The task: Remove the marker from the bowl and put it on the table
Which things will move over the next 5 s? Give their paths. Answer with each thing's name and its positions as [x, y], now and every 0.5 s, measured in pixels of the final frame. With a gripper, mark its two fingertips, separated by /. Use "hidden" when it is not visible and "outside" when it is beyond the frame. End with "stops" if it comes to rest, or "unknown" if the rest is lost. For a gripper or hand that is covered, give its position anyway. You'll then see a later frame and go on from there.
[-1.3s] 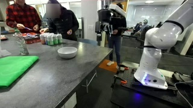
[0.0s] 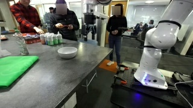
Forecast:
marker with black cap: hidden hidden hidden hidden hidden hidden hidden [67, 53] [67, 50] [69, 46] [74, 44]
gripper: [93, 40]/[86, 41] [81, 39]/[76, 42] [75, 40]/[74, 43] [73, 45]/[74, 48] [70, 48]/[70, 51] [70, 52]/[70, 55] [70, 53]/[71, 56] [71, 55]/[71, 56] [69, 51]/[69, 52] [71, 44]/[71, 44] [76, 42]/[76, 43]

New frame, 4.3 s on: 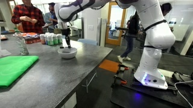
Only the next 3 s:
marker with black cap: [66, 47] [72, 45] [76, 44] [75, 48] [74, 52] stops
gripper: [70, 48]/[70, 48] [74, 41]/[73, 42] [78, 44]/[78, 45] [79, 48]/[78, 48] [78, 47]/[77, 48] [77, 42]/[74, 44] [76, 35]/[72, 37]

